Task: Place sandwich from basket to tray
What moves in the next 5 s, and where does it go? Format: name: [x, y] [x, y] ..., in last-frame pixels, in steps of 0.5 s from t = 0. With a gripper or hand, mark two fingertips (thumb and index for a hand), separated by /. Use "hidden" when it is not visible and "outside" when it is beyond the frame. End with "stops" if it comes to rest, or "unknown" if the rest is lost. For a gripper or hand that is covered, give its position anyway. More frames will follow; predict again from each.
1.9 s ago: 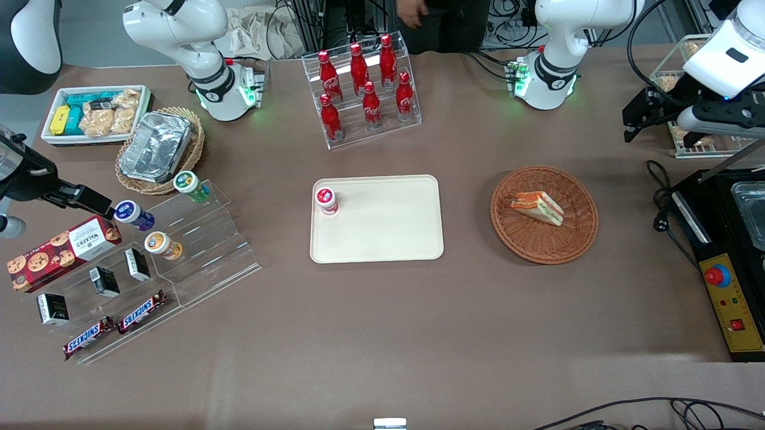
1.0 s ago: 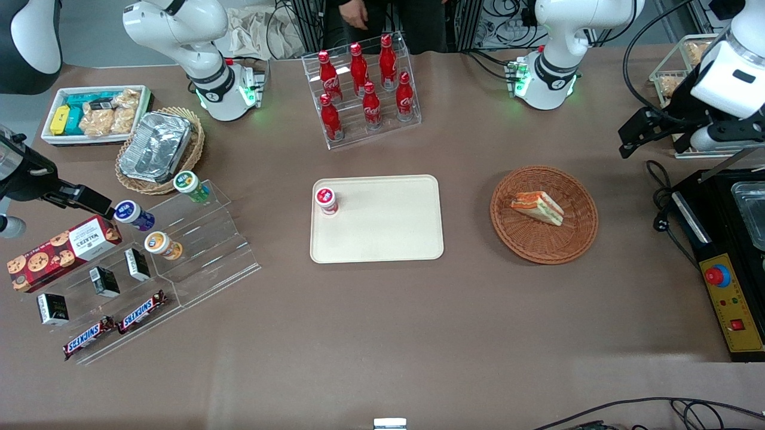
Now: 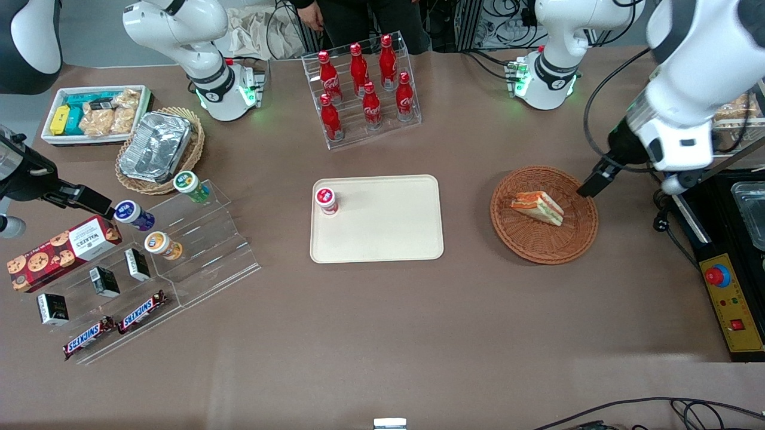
gripper: [583, 194]/[606, 165] [559, 213]/[576, 181] [547, 223]/[561, 194] [536, 224]/[549, 197] [533, 221]/[546, 194] [535, 222]/[548, 196] [544, 215]/[559, 186] [541, 214]/[555, 186] [535, 220]/[548, 194] [530, 228]/[542, 203] [531, 228]/[544, 202]

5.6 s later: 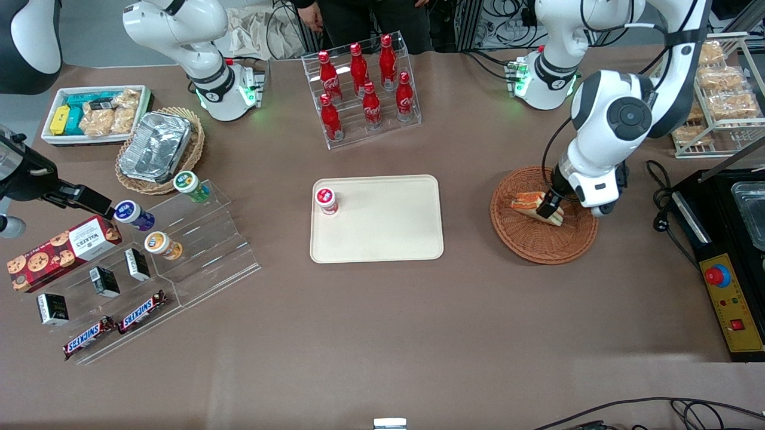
wrapped triangular sandwich: [539, 207] [539, 207] [539, 207] [539, 207] [541, 207] [545, 207] [550, 208] [513, 205] [475, 206] [437, 213] [423, 217]
gripper: [542, 212]/[556, 184] [543, 203]/[557, 175] [539, 206]/[552, 180] [533, 217]/[545, 192] [529, 223]/[541, 199] [532, 219]/[537, 209] [544, 210]/[548, 204] [521, 207]/[527, 203] [454, 186]/[461, 184] [423, 194]/[430, 194] [415, 208]/[422, 208]

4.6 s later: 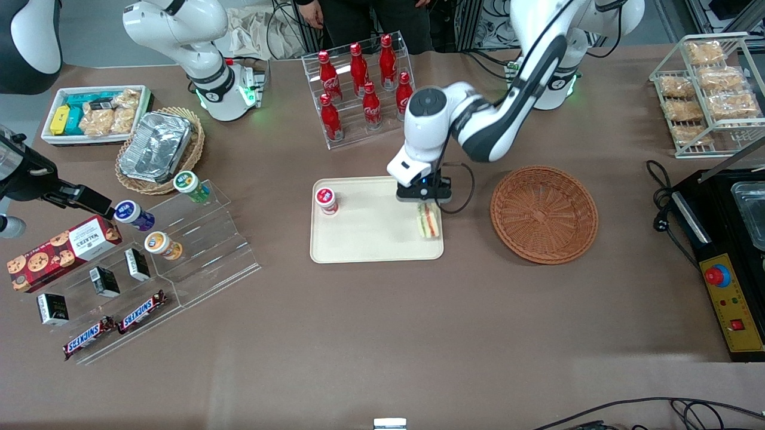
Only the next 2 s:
hand on the left: [322, 19]/[320, 29] [322, 19]/[320, 29] [337, 15]/[335, 25] [354, 11]/[352, 21] [366, 8]/[363, 18]
hand on the right: [417, 2]/[420, 6] [418, 2]/[421, 7] [435, 6]/[438, 13] [455, 10]/[457, 19] [467, 13]/[470, 23]
gripper: [419, 201]/[426, 201] [415, 208]/[422, 208] [403, 207]/[429, 210] [433, 194]/[473, 192] [516, 159]/[567, 159]

